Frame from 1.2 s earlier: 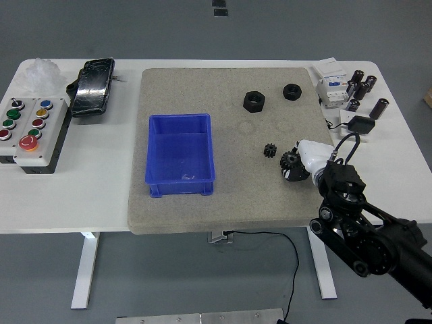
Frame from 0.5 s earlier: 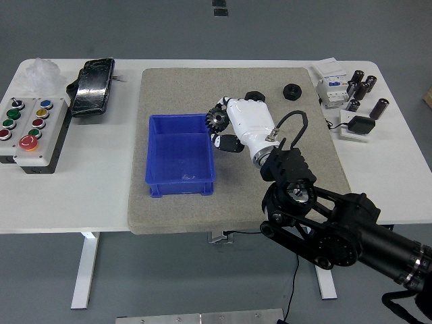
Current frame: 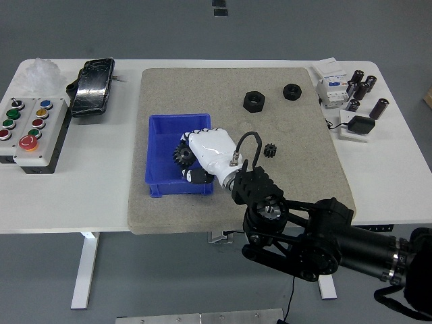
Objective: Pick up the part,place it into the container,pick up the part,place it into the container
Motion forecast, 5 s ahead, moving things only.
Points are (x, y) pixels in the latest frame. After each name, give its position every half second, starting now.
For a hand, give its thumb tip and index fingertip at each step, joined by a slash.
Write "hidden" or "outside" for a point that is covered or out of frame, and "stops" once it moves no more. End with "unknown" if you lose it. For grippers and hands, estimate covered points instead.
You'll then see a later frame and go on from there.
large black gear: (184, 155) (160, 150) (157, 148) stops
small black gear: (270, 151) (270, 151) hidden (270, 150) (270, 146) (226, 141) (167, 142) (176, 156) (183, 148) (184, 136) (184, 136)
white and black robot hand: (184, 171)/(182, 142) (198, 157)/(202, 111) (240, 151)/(254, 115) (258, 159)/(266, 136) (267, 154)/(273, 139) (225, 152)/(227, 133) (169, 154)/(166, 132) (176, 151)/(173, 129) (202, 135)/(210, 109) (261, 116)/(278, 94) (361, 104)/(367, 87)

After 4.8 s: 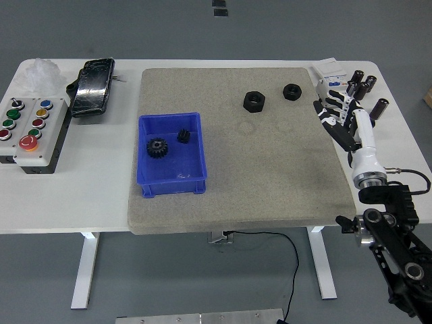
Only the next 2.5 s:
white and black robot hand: (316, 103)/(329, 92) (429, 105)/(425, 78) (431, 111)/(430, 82) (419, 112)/(416, 83) (379, 125)/(370, 101) (310, 143)/(296, 122)

